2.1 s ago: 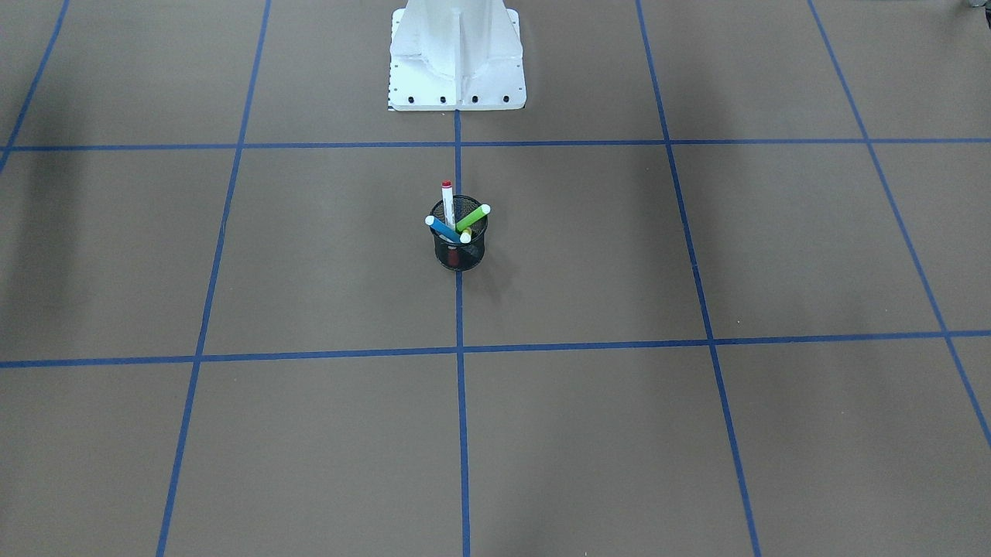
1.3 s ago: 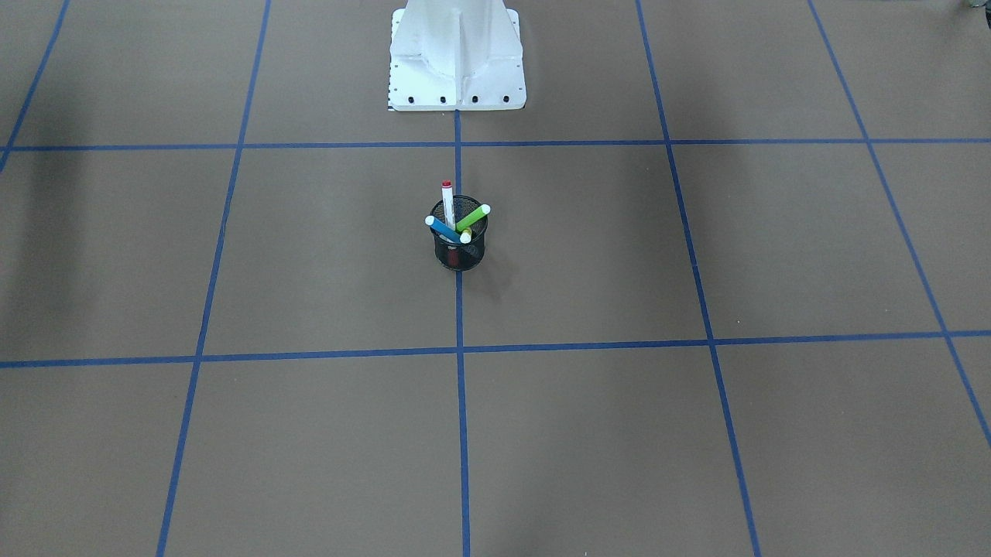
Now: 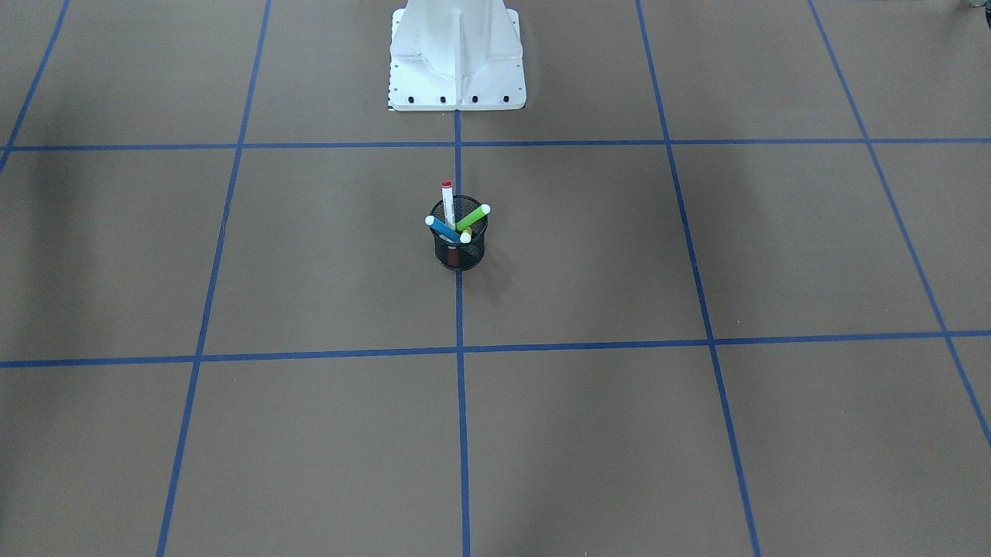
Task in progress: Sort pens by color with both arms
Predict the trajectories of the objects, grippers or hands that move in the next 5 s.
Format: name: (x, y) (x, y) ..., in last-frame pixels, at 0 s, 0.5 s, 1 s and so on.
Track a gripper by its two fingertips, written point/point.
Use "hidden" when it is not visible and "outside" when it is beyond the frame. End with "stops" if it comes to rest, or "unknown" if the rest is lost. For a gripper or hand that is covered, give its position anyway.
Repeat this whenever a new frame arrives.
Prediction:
robot's left gripper: outside outside/(968, 178) (940, 221)/(872, 196) (859, 236)/(794, 222) (813, 239)/(748, 227) (785, 244)/(720, 233) stops
robot's right gripper: outside outside outside (58, 253)/outside (215, 253)/(147, 261) (332, 215)/(268, 225) (424, 196)/(369, 210) (443, 204)/(400, 216) (446, 217)/(415, 226) (450, 223)/(424, 231) (447, 222)/(425, 229)

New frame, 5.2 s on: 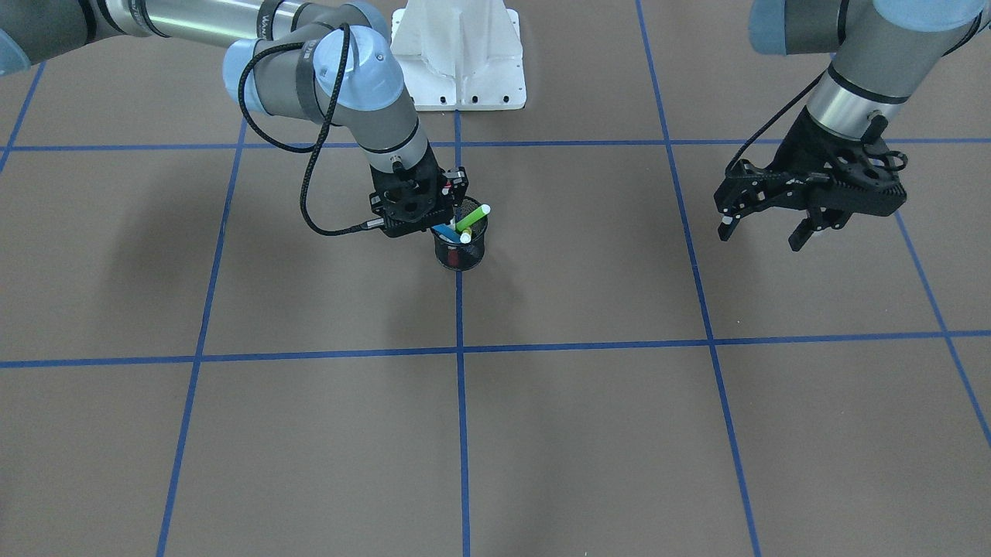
blue pen: (451, 237) (454, 222) (457, 208) (448, 214) (388, 300) (338, 377) (314, 431) (310, 443) (318, 434) stops
robot's left gripper: (789, 247)/(723, 237) (789, 247)/(723, 237) (788, 246)/(723, 236) (783, 245)/(718, 235) (777, 244)/(712, 233) (770, 243)/(706, 232) (759, 242)/(696, 231) stops
robot's right gripper: (446, 222)/(425, 228) (444, 217)/(432, 221) (447, 185)/(435, 189) (448, 176)/(435, 178) (386, 249)/(372, 249) (344, 356)/(330, 353) (307, 421)/(294, 419) (326, 401)/(313, 398) (324, 400)/(312, 397) (343, 398)/(309, 391) (371, 386)/(312, 378)

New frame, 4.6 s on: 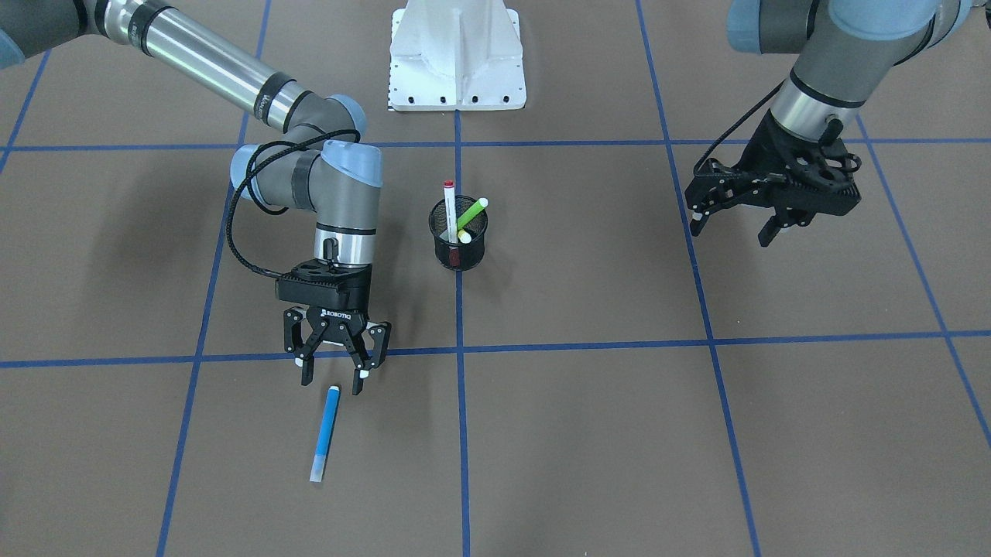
robot's left gripper: (758, 243)/(694, 233) (746, 241)/(683, 231) (680, 223)/(619, 218) (589, 182)/(529, 184) (503, 152)/(445, 155) (467, 161)/(416, 165) (460, 179)/(426, 181) (459, 186)/(427, 187) (458, 187)/(432, 188) (452, 187)/(439, 188) (447, 181)/(437, 181)
robot's right gripper: (351, 396)/(309, 388) (370, 385)/(311, 377) (335, 358)/(269, 353) (268, 333)/(198, 335) (194, 326)/(119, 336) (170, 325)/(95, 338) stops

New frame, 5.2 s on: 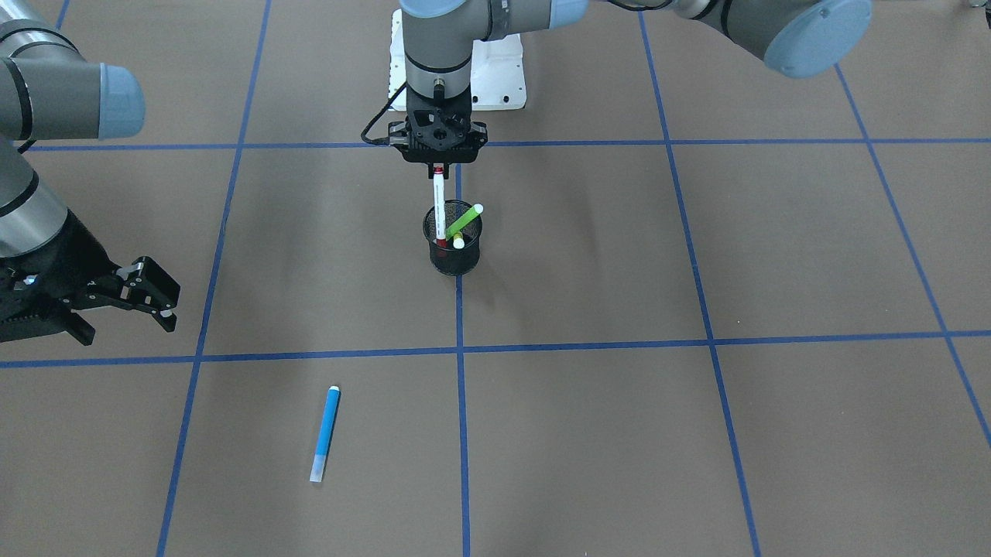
white pen with red cap: (440, 206) (438, 210) (436, 214) (416, 277) (393, 357) (393, 423) (391, 458) stops
robot's left gripper: (444, 175)/(433, 175) (442, 156)/(430, 155) (446, 163)/(434, 162) (429, 218)/(417, 216) (402, 314)/(389, 312) (391, 395)/(379, 393) (401, 414)/(388, 413) (383, 405)/(363, 402) (383, 399)/(347, 394) (370, 365)/(303, 353) (381, 296)/(311, 287)
robot's right gripper: (171, 327)/(94, 339) (172, 327)/(96, 340) (172, 328)/(96, 340) (170, 328)/(94, 340) (169, 329)/(93, 340) (168, 333)/(92, 344) (169, 335)/(93, 346) (169, 335)/(93, 346) (170, 335)/(95, 346) (175, 331)/(99, 343) (217, 314)/(142, 329)

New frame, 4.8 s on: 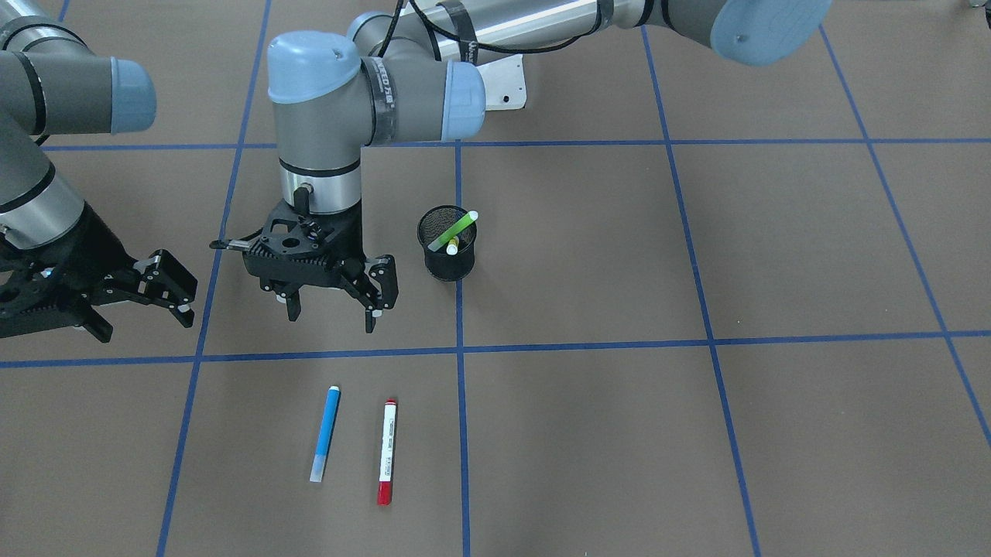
robot's left gripper: (368, 330)/(299, 319) (427, 276)/(357, 265) (606, 267)/(534, 246) (720, 292)/(647, 264) (738, 300)/(665, 271) (740, 297)/(666, 268) stops
robot's right gripper: (189, 323)/(112, 337) (254, 307)/(182, 317) (340, 292)/(276, 285) (427, 239)/(364, 221) (473, 215)/(413, 197) (498, 218)/(443, 204) (489, 232)/(456, 223) (480, 229)/(449, 219) (480, 223)/(455, 214) (476, 219)/(460, 213) (473, 212)/(463, 209)

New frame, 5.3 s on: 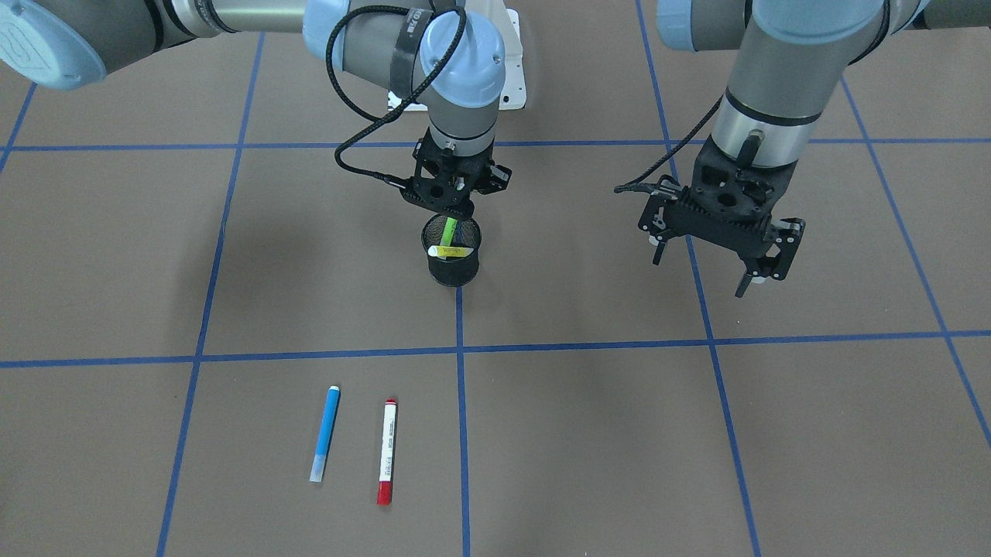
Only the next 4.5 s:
green pen: (449, 231) (432, 199) (437, 249) (445, 311) (452, 370) (450, 407) (449, 444) (448, 470) stops
robot's left gripper: (735, 292)/(660, 262) (733, 292)/(659, 262) (730, 292)/(657, 263) (728, 290)/(656, 261) (728, 287)/(656, 261) (732, 285)/(660, 262) (733, 285)/(660, 262) (730, 284)/(657, 261) (683, 265)/(612, 246) (602, 227)/(535, 221)
robot's right gripper: (467, 193)/(456, 189) (451, 158)/(439, 154) (439, 162)/(426, 159) (443, 211)/(429, 209) (462, 331)/(449, 330) (452, 414)/(440, 414) (454, 430)/(440, 430) (482, 423)/(422, 424) (454, 412)/(385, 413) (341, 388)/(267, 396)

